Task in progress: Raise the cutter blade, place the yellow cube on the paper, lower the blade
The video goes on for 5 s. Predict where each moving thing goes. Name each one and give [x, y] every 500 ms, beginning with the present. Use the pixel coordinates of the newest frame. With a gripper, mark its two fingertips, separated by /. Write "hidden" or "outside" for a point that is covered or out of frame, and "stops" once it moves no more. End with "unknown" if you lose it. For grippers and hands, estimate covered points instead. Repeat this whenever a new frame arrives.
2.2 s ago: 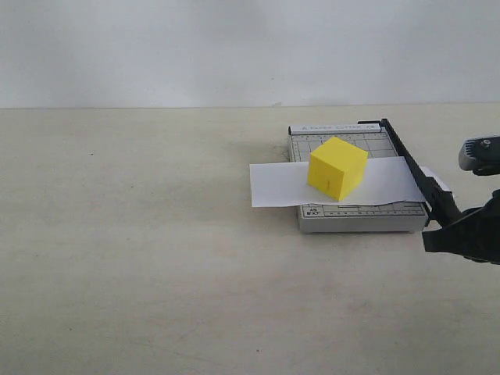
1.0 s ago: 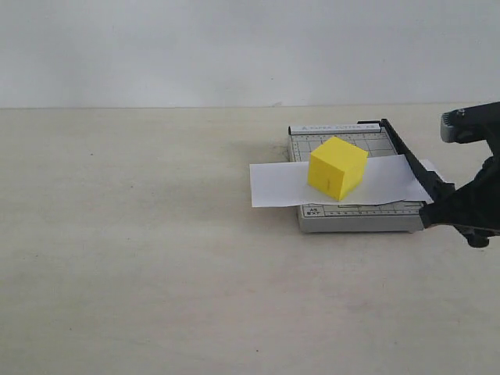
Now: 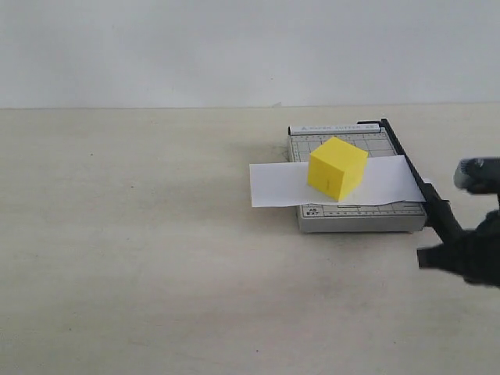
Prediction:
right gripper: [421, 264]/[420, 253] [418, 246]/[415, 234] [430, 160]/[428, 147] outside outside outside outside outside outside outside outside

